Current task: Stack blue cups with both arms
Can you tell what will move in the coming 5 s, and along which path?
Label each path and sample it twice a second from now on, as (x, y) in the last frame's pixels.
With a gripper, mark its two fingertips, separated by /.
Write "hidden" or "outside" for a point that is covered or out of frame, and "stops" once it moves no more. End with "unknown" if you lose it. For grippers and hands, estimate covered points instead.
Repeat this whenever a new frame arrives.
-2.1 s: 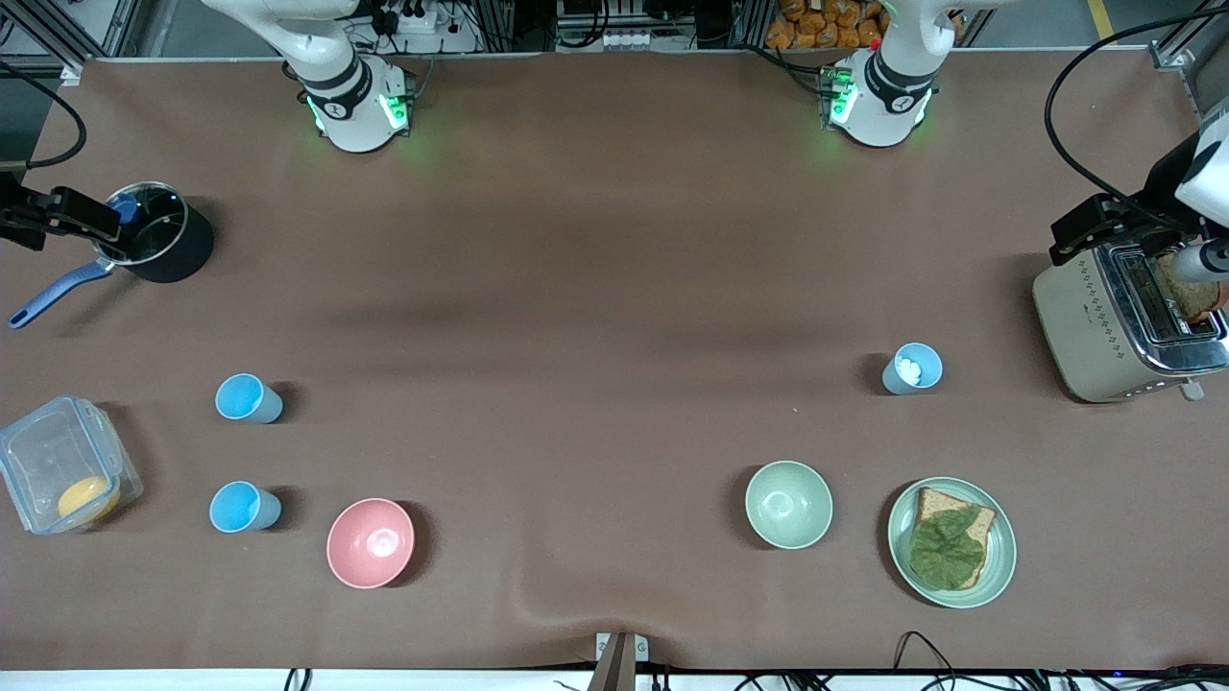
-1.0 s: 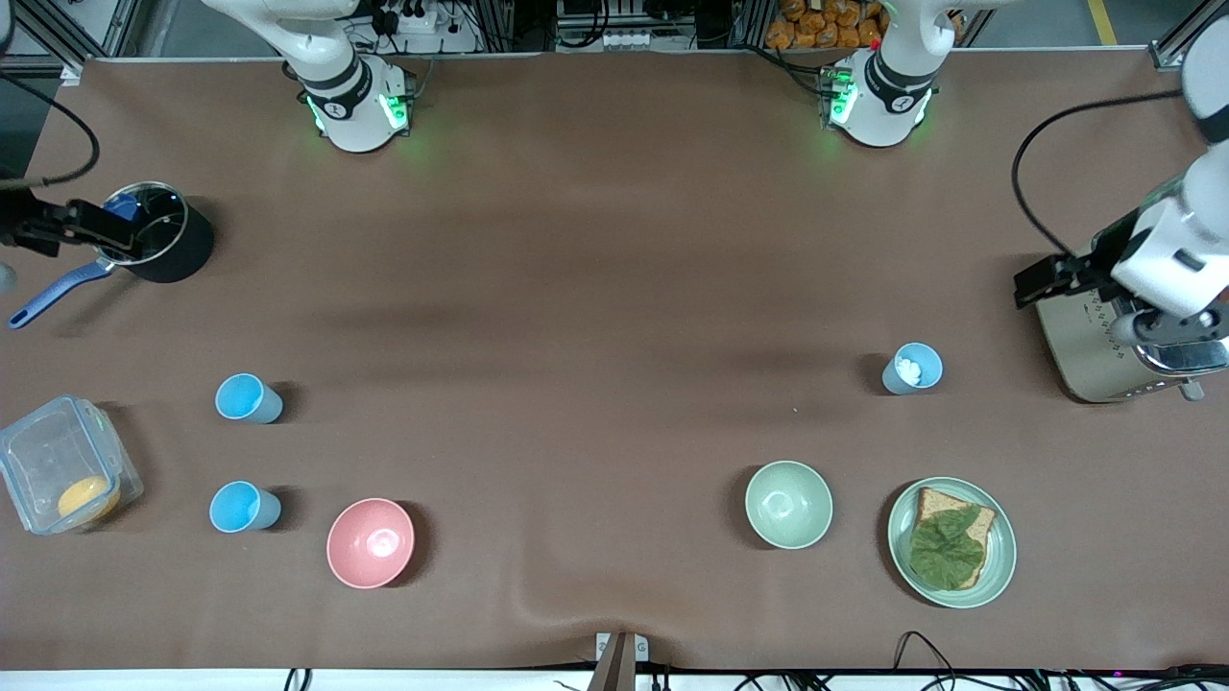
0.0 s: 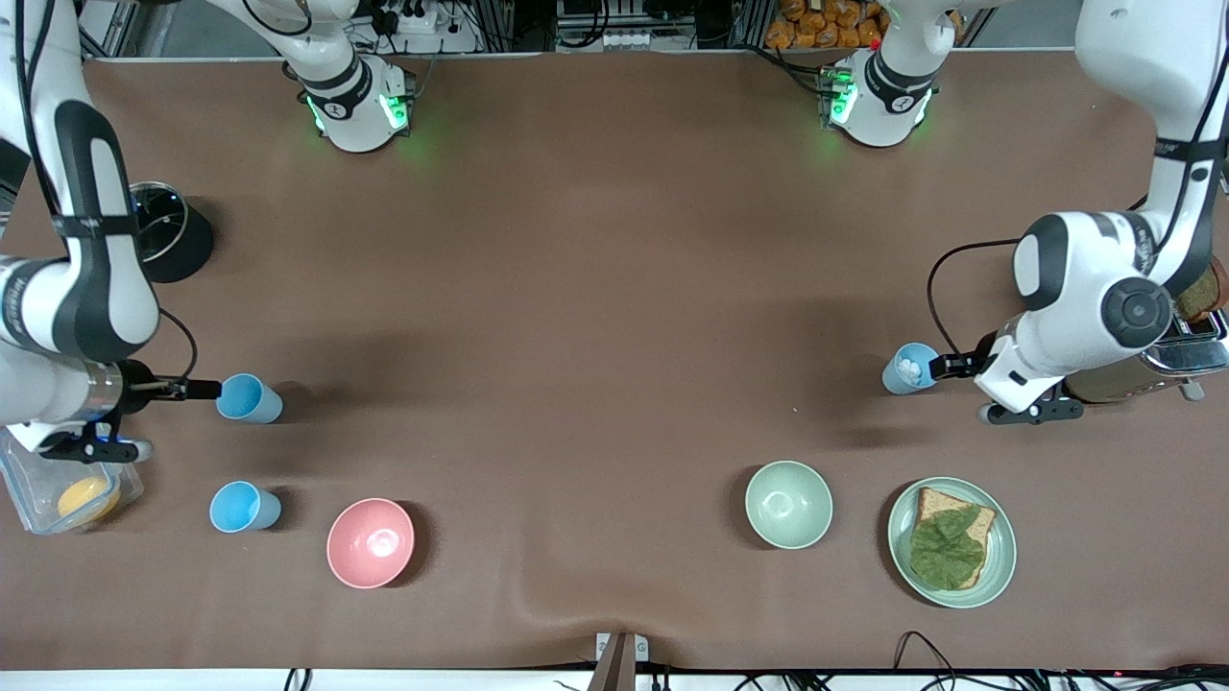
blue cup: (248, 399) (250, 399) (250, 399) (250, 401) (246, 405) (257, 391) (347, 361) (463, 333) (563, 323) (590, 307) (608, 296)
blue cup with white contents: (912, 369) (912, 369) (903, 372) (823, 361) (701, 323) (624, 300) stops
robot's left gripper: (937, 374)/(980, 371) (922, 374)/(957, 372) (923, 373)/(925, 373) (844, 363)/(846, 363) (707, 313)/(708, 313) (639, 293)/(641, 292) (619, 312)/(641, 307) (676, 334)/(730, 310) (857, 346)/(923, 323) (962, 304)/(1036, 285) (1017, 294)/(1094, 282)
robot's right gripper: (159, 386)/(215, 389) (191, 398)/(242, 400) (206, 400)/(246, 401) (229, 401)/(231, 401) (219, 408)/(221, 408) (231, 396)/(233, 396) (322, 354)/(323, 354) (439, 323)/(440, 323) (551, 311)/(553, 312) (574, 292)/(576, 293) (589, 278)/(590, 279)

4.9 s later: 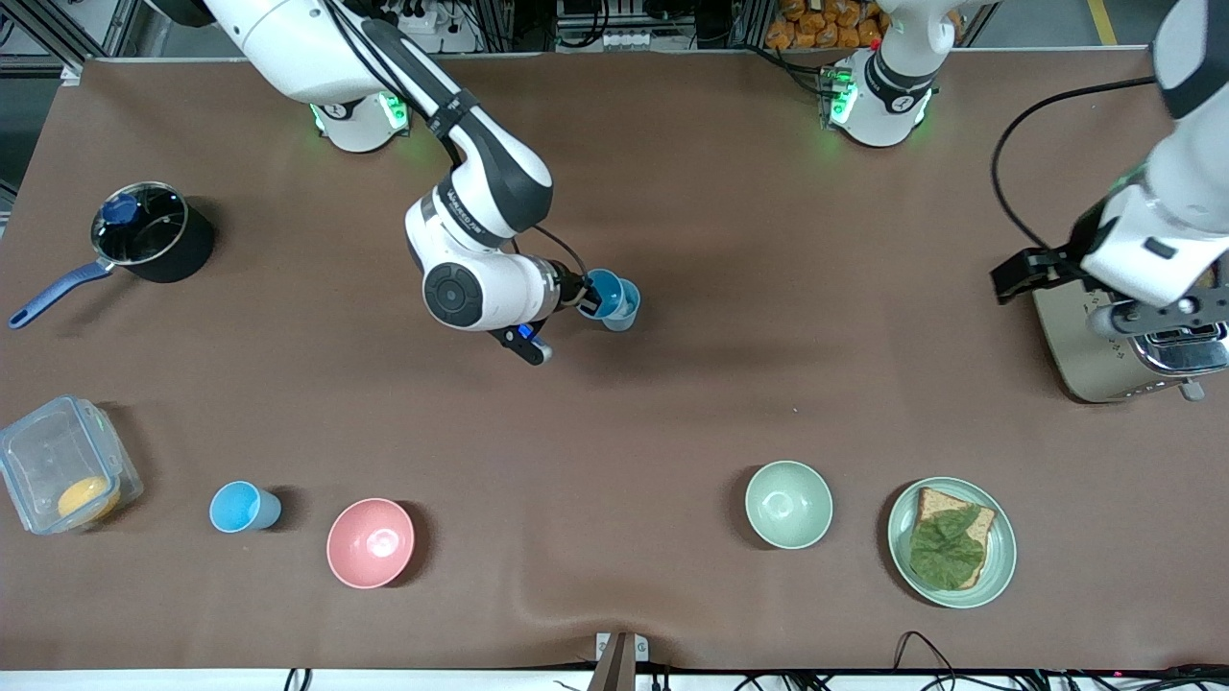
robot's left gripper: (1003, 297)/(1081, 285) (1022, 290)/(1100, 279) (1023, 290)/(1100, 278) (1029, 290)/(1106, 278) stops
robot's right gripper: (587, 281)/(588, 282) (596, 277)/(597, 278) (556, 269)/(586, 290) (394, 298)/(446, 317) (235, 313)/(296, 313) (123, 286)/(195, 279) (66, 267)/(144, 263) stops

